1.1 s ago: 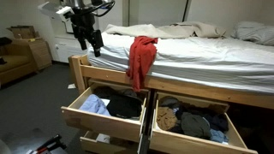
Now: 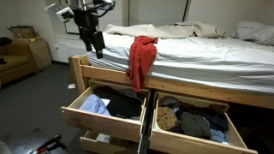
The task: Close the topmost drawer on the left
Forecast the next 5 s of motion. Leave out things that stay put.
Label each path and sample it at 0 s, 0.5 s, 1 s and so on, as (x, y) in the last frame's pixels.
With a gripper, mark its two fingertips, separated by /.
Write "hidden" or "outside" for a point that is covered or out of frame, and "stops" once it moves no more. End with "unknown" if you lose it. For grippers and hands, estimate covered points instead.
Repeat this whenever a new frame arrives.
black two-finger gripper: (89, 51)/(100, 59) (93, 72)/(104, 78) (96, 86)/(103, 91) (97, 97)/(100, 102) (98, 107)/(97, 113) (97, 119)/(92, 125) (98, 139)/(88, 144) (107, 132)/(95, 138) (110, 127)/(99, 133) (108, 128)/(97, 134) (106, 130)/(99, 135)

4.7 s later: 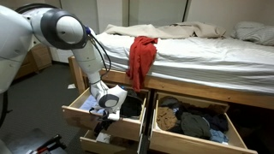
wooden drawer with blue and black clothes: (109, 111) (110, 109) (111, 108) (111, 107) (111, 107) (111, 107) (111, 107) (112, 106) (113, 104) (116, 102) (119, 100)
black two-finger gripper: (106, 130)/(95, 136) (107, 129)/(102, 134) (106, 122)/(103, 126) (104, 117)/(102, 120) (102, 117)/(99, 120) (100, 117)/(98, 120) (99, 118)/(97, 120) (101, 115)/(99, 117) (104, 113)/(102, 115) (108, 109)/(106, 110) (112, 104)/(110, 106)

